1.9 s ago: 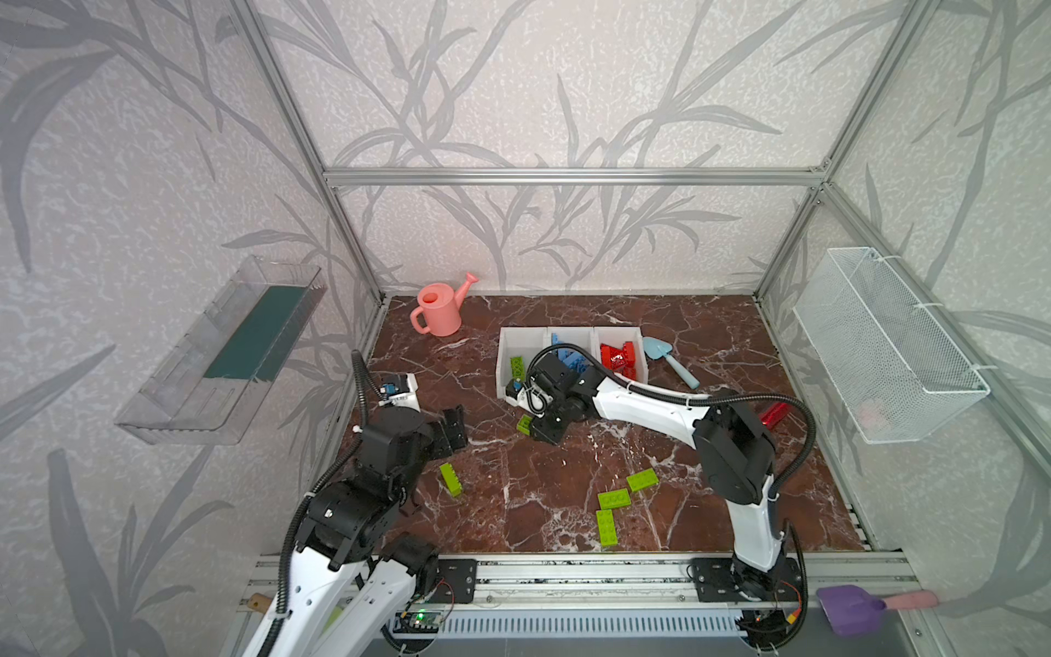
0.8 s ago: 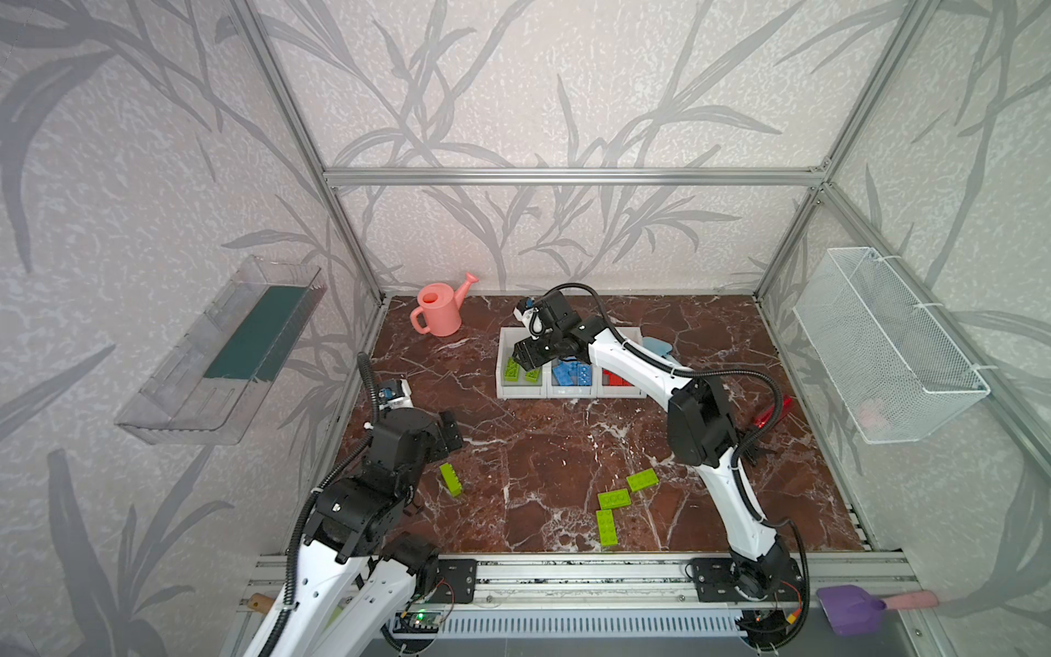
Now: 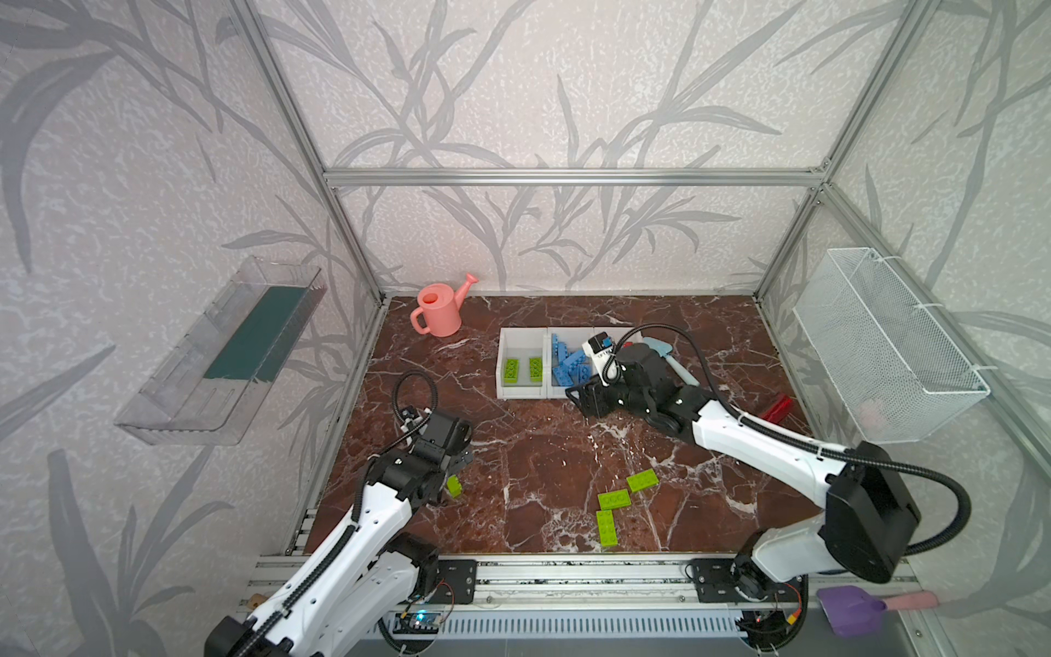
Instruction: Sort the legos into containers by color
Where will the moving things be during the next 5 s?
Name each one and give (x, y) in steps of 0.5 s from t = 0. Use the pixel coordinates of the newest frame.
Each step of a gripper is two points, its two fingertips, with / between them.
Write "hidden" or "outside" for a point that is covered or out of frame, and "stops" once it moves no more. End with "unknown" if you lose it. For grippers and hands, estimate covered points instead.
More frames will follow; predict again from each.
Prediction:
green lego brick: (450, 478) (452, 479) (457, 477) (480, 430) (506, 371) (521, 363) stops
robot's left gripper: (419, 469)/(456, 447) (441, 474)/(466, 459) (456, 471)/(462, 467) (468, 422)/(475, 418) (504, 358)/(511, 356) (519, 346)/(531, 343) (507, 344)/(537, 337) (523, 384)/(562, 382) (510, 419)/(553, 419) (506, 426)/(549, 426) (503, 428)/(546, 426)
robot's right gripper: (566, 390)/(587, 379) (594, 426)/(616, 415) (594, 424)/(615, 413) (594, 425)/(615, 414) (593, 426)/(614, 415) (593, 425)/(617, 413) (602, 425)/(630, 416) (623, 446)/(658, 438) (628, 467)/(661, 457) (627, 479)/(659, 468) (629, 480)/(656, 471)

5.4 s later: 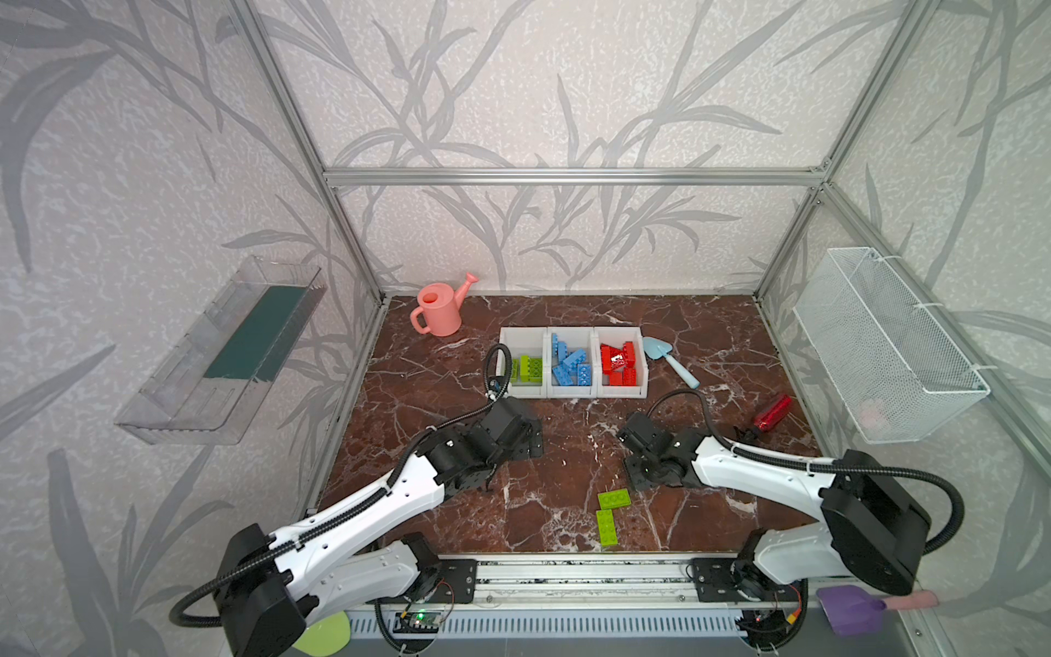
robot's left gripper: (495, 431)/(539, 429) (473, 445)/(517, 441) (462, 465)/(504, 460) (466, 469)/(509, 466) (501, 469)/(543, 476) (568, 490)/(608, 509) (592, 510)/(626, 527) (587, 517)/(612, 529) (585, 519)/(604, 529) (577, 505)/(589, 510) (535, 403)/(547, 403)
robot's right gripper: (630, 476)/(654, 469) (573, 406)/(597, 398) (527, 359)/(549, 351) (515, 345)/(543, 337) (540, 355)/(570, 347) (638, 376)/(669, 379) (653, 404)/(685, 408) (652, 400)/(683, 404) (652, 399)/(683, 404) (647, 404)/(677, 407) (634, 423)/(662, 423)

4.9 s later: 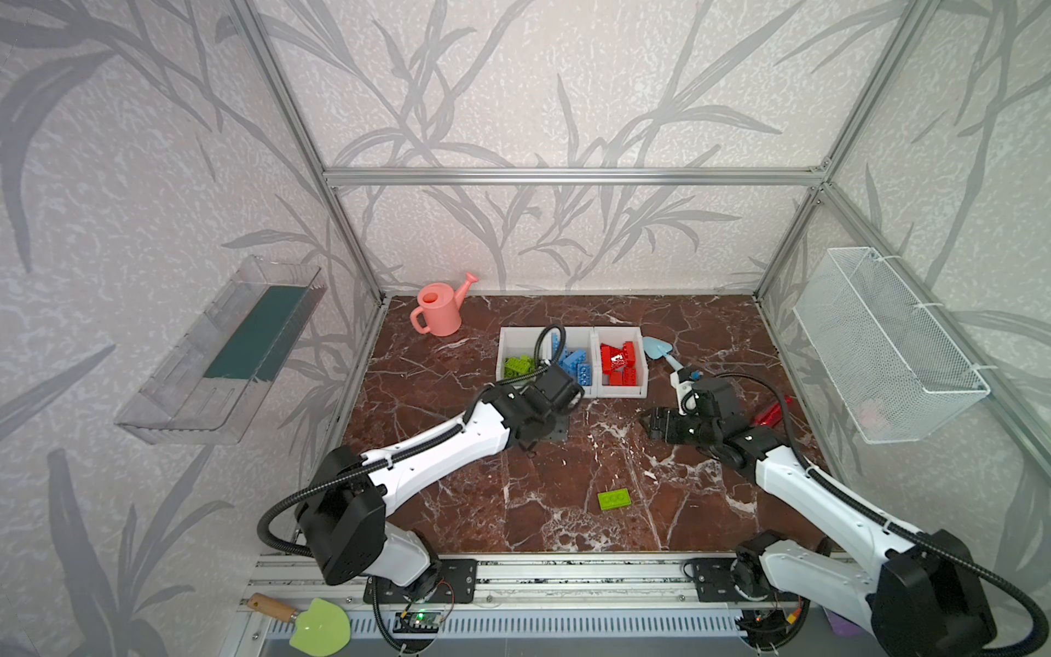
green lego brick: (614, 499) (614, 499) (614, 499) (614, 499) (614, 499) hidden hidden hidden hidden hidden (517, 360)
robot's left gripper: (546, 424)/(558, 424) (516, 360)/(527, 358) (512, 345)/(531, 343) (499, 351)/(527, 347) (481, 375)/(519, 369) (469, 390)/(508, 383) (461, 393)/(499, 386) (430, 408)/(473, 401) (426, 426)/(472, 423) stops
robot's right gripper: (639, 418)/(667, 420) (628, 431)/(656, 430) (620, 439)/(649, 433) (611, 461)/(645, 447) (596, 491)/(632, 475) (599, 502)/(628, 490) (597, 504)/(622, 493) (562, 450)/(586, 439) (524, 378)/(547, 369) (503, 349)/(524, 341) (501, 349)/(530, 338)

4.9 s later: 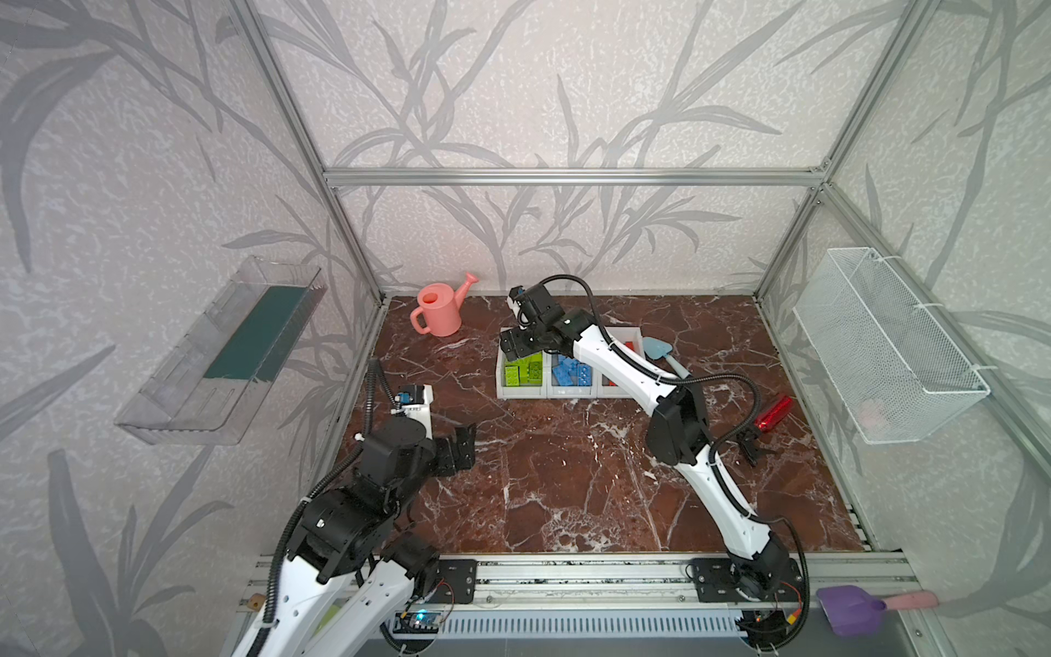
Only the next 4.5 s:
robot's left gripper: (431, 428)/(476, 426) (413, 428)/(461, 421) (404, 423)/(450, 412) (394, 412)/(434, 400) (398, 388)/(437, 377) (412, 390)/(453, 383) stops
robot's right gripper: (500, 346)/(529, 336) (541, 366)/(575, 347) (641, 399)/(681, 384) (699, 392)/(742, 393) (695, 374)/(735, 378) (677, 400)/(716, 395) (675, 371)/(713, 367) (671, 380)/(708, 374) stops

